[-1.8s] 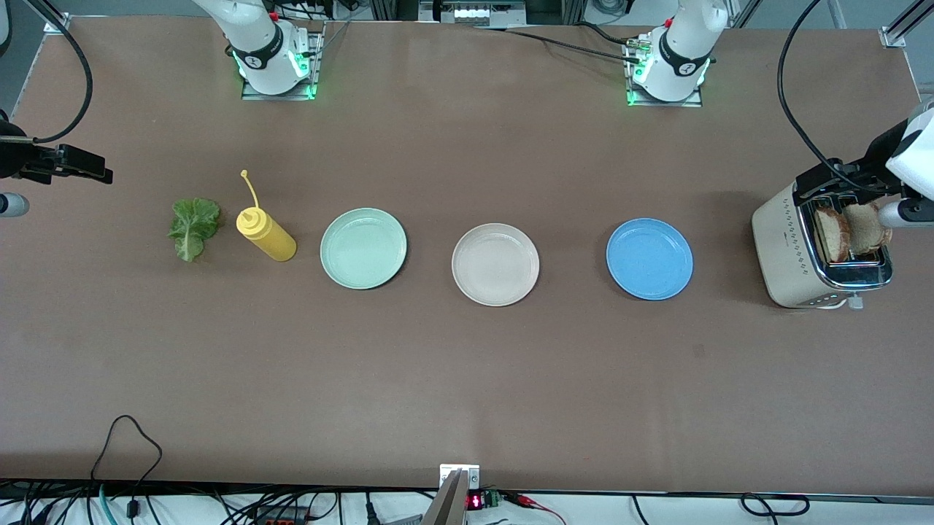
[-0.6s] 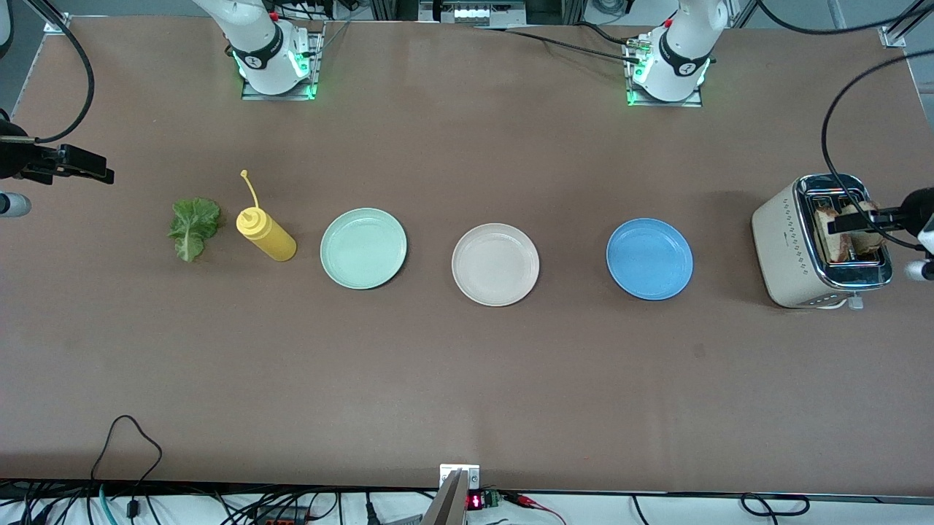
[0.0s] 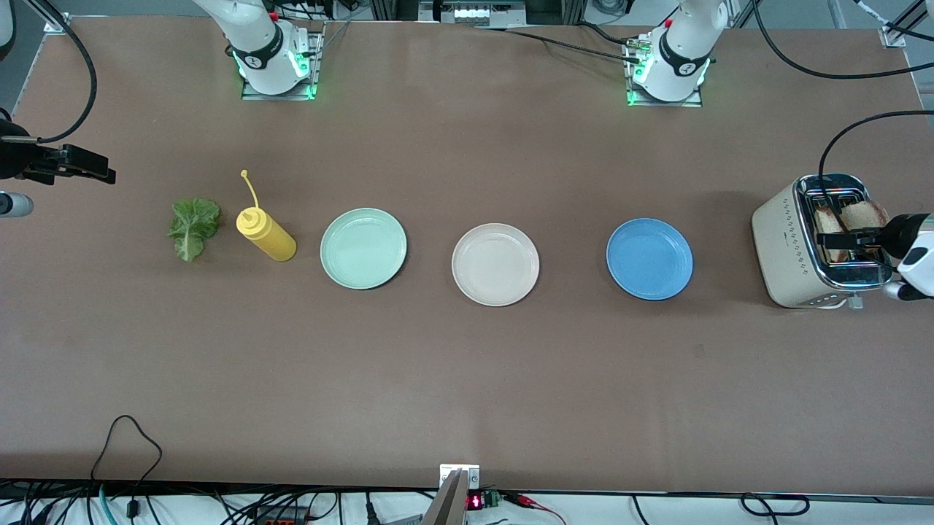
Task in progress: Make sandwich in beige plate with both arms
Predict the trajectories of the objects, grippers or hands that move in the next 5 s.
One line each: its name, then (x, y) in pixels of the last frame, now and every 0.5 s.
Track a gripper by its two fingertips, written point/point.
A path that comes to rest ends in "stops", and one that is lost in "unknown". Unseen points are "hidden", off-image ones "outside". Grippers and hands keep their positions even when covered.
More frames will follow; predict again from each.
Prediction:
bread slice: (832, 235) (835, 231) (838, 228) (832, 209) (729, 197) (577, 221) (495, 250) (482, 262) stops
robot's left gripper: (819, 239)/(861, 234) (814, 228)/(838, 225) (834, 223)/(838, 222) (874, 181)/(879, 181) (754, 175)/(759, 177) (568, 187)/(573, 189) (493, 226)/(497, 227) (484, 246)/(488, 246) stops
robot's right gripper: (55, 179)/(111, 178) (57, 180)/(114, 178) (58, 180)/(114, 178) (57, 182)/(114, 181) (43, 186)/(99, 187) (49, 181)/(103, 181) (54, 189)/(108, 189) (58, 198)/(110, 199) (71, 200)/(120, 199) (76, 199)/(117, 189) (92, 202)/(123, 187)

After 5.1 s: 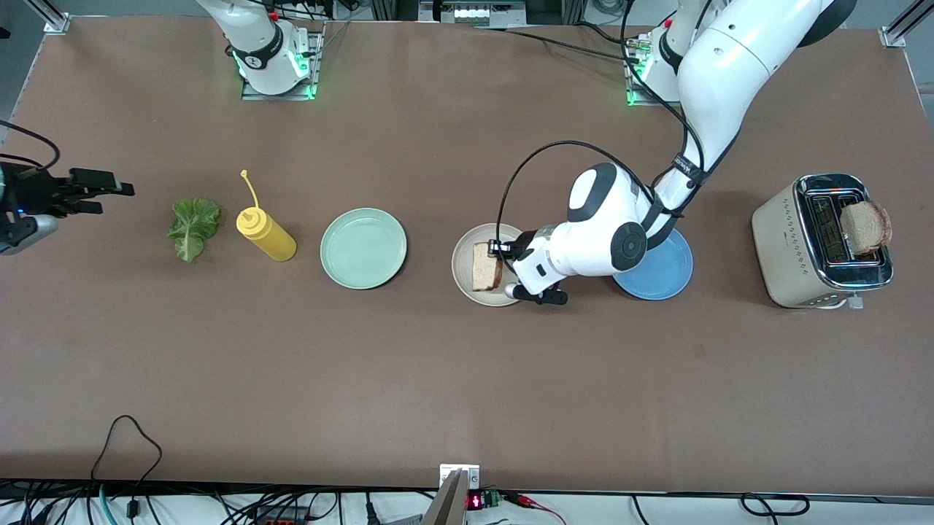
robot's left gripper: (488, 252)/(491, 252) (496, 253)/(499, 253) (506, 255)/(508, 256) (497, 247)/(500, 248) (500, 244)/(503, 245) (508, 251)/(524, 253) (508, 254)/(538, 258) (541, 257)/(572, 261) (630, 269)/(667, 274) (689, 291)/(732, 297) (740, 288)/(793, 288)
robot's right gripper: (102, 208)/(132, 191) (126, 216)/(154, 193) (126, 220)/(154, 196) (130, 222)/(156, 194) (138, 223)/(161, 194) (142, 224)/(164, 195) (157, 229)/(177, 198) (182, 236)/(198, 202) (199, 245)/(213, 210) (220, 251)/(233, 215) (235, 258)/(248, 222)

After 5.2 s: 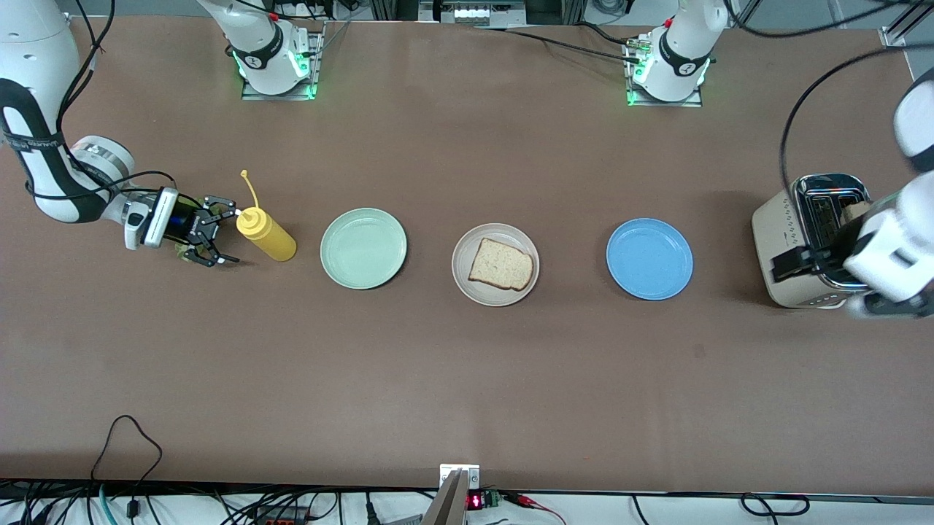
yellow mustard bottle: (266, 233) (270, 235) (274, 237) (274, 239) (274, 240) (275, 241) (275, 247) (278, 255) (302, 252) (327, 250) (367, 242)
robot's left gripper: (771, 278)/(828, 276) (806, 228)/(867, 227) (798, 212)/(858, 208) (788, 206)/(847, 203) (779, 206)/(838, 204) (782, 208)/(841, 206) (789, 209)/(848, 205) (793, 204)/(852, 201) (795, 194)/(855, 191) (790, 189)/(849, 186) (798, 189)/(858, 186)
robot's right gripper: (239, 259)/(252, 222) (252, 264)/(264, 227) (258, 265)/(270, 228) (262, 263)/(273, 226) (268, 262)/(278, 225) (278, 260)/(285, 234) (279, 260)/(286, 237) (268, 274)/(276, 250) (275, 278)/(287, 254) (312, 267)/(325, 243) (338, 245)/(352, 222)

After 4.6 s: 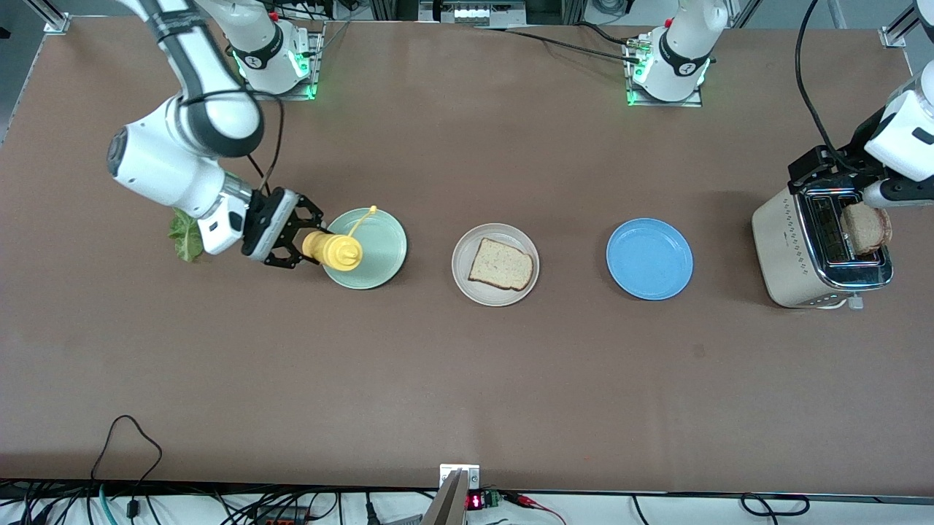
yellow mustard bottle: (333, 249) (379, 239) (424, 229) (451, 248) (442, 261) (387, 264) (310, 240) (264, 225) (249, 225) (258, 228) (267, 230)
robot's right gripper: (317, 262)/(330, 237) (348, 240)/(362, 217) (389, 229)/(403, 208) (420, 250)/(434, 230) (410, 265)/(424, 246) (351, 268)/(368, 246) (279, 251)/(293, 225) (249, 239)/(258, 216) (244, 241)/(252, 219) (260, 244)/(268, 223) (267, 245)/(274, 224)

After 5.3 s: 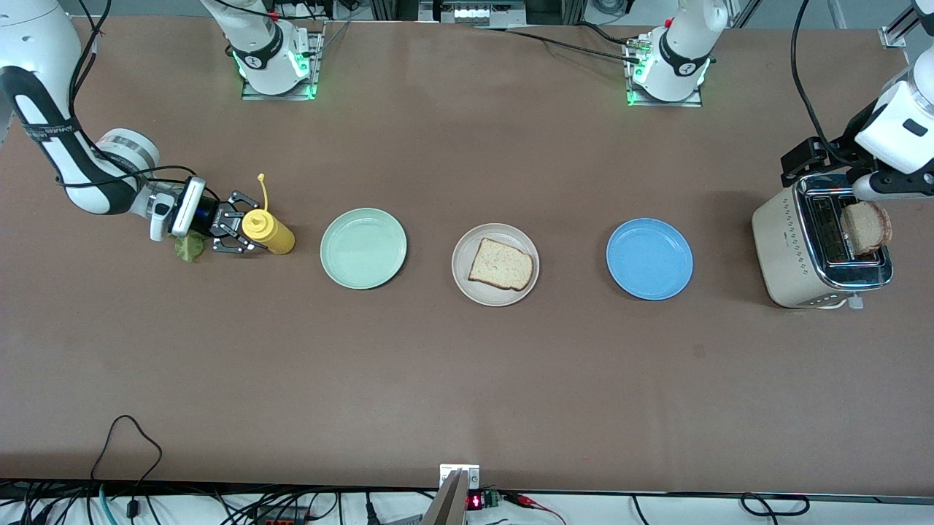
robot's right gripper: (268, 246)/(276, 224) (257, 253)/(270, 217) (241, 250)/(254, 213) (218, 238)/(231, 203) (159, 237)/(175, 202) (127, 244)/(148, 218) (129, 243)/(158, 239) (146, 247)/(181, 251) (165, 251)/(198, 254) (176, 252)/(194, 253) (181, 254)/(183, 254)

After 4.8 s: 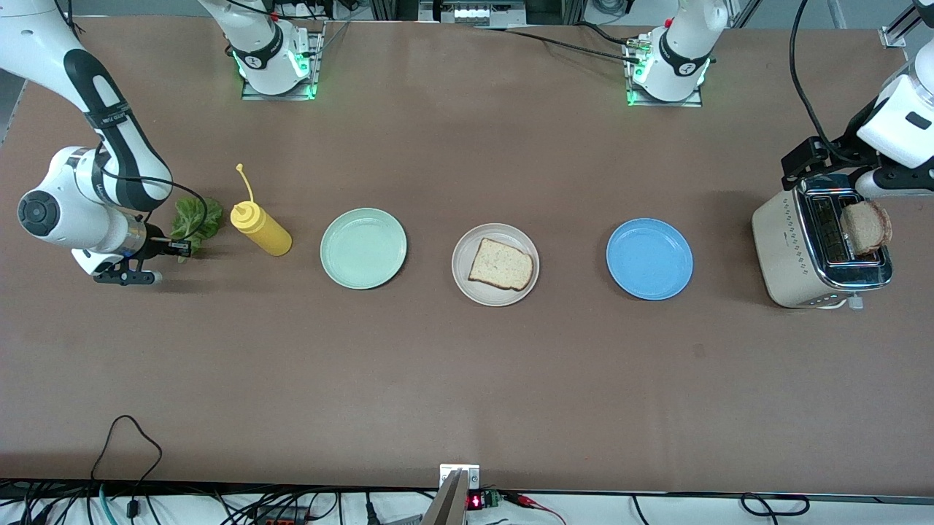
green lettuce leaf: (194, 225) (182, 219) (171, 213) (166, 178) (195, 164) (293, 183) (383, 226) (456, 260) (488, 275) (506, 279) (511, 270)
robot's right gripper: (183, 253)/(187, 253) (172, 255)/(174, 254) (148, 241)/(150, 241) (138, 209)/(140, 209) (174, 199)/(176, 199) (258, 209)/(260, 210) (342, 238)/(343, 239) (416, 265)/(416, 267) (452, 281)/(452, 284) (472, 275)/(472, 276) (475, 266)/(475, 267)

